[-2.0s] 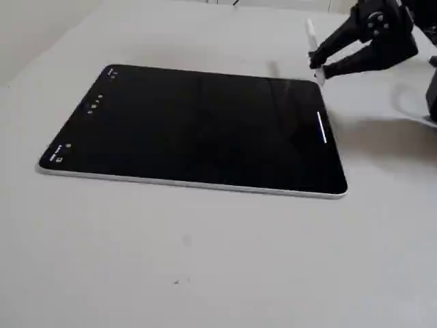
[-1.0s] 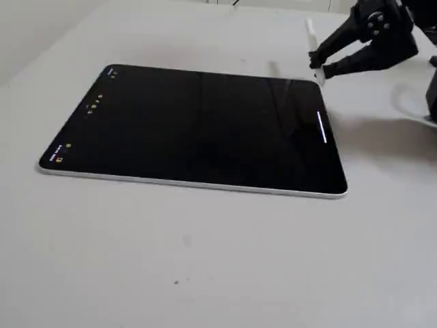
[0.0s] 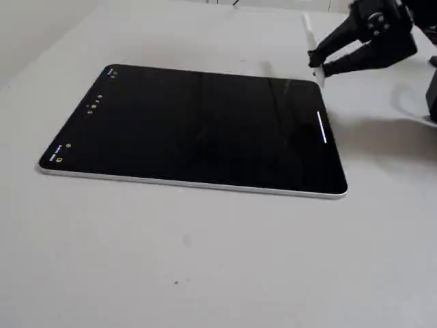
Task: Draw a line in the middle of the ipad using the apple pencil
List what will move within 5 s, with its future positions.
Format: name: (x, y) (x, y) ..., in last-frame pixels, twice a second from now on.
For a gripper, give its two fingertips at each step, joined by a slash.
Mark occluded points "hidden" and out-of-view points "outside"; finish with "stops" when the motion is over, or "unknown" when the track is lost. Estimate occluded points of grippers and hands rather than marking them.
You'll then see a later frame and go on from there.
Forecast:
white Apple Pencil: (314, 51) (286, 34) (227, 18) (169, 33) (135, 41) (122, 45) (121, 47) (121, 49) (136, 51) (155, 53) (173, 54)
black robot gripper: (310, 59)/(320, 72) (285, 38)/(285, 46) (226, 27)/(225, 33) (170, 40)/(168, 45) (139, 54)/(136, 59) (128, 61)/(124, 67) (129, 64)/(125, 71) (130, 67)/(126, 74) (145, 70)/(141, 78) (163, 73)/(159, 82) (181, 74)/(178, 84)

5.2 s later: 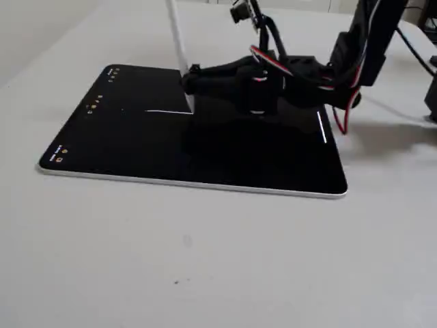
white Apple Pencil: (180, 55) (198, 55) (206, 55) (206, 55) (207, 55) (206, 49) (203, 27) (242, 8) (292, 2) (324, 5) (332, 22)
black robot gripper: (188, 74)/(185, 85) (206, 76)/(204, 86) (212, 77)/(210, 87) (212, 77)/(210, 87) (213, 76)/(211, 87) (212, 68)/(209, 77) (206, 38)/(202, 44) (243, 10)/(247, 20) (289, 0)/(298, 8) (321, 5)/(332, 15) (331, 24)/(343, 37)

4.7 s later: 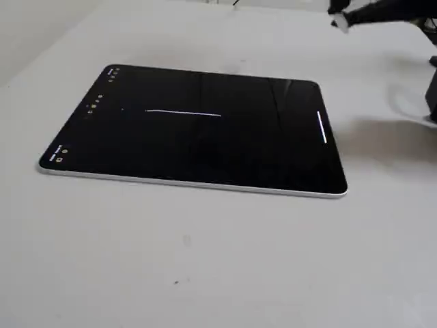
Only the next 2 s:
white Apple Pencil: (332, 8) (332, 32) (333, 56) (333, 76) (333, 76)
black robot gripper: (330, 8)/(342, 21) (331, 35)/(343, 47) (331, 61)/(344, 73) (332, 82)/(344, 94) (332, 82)/(344, 94)

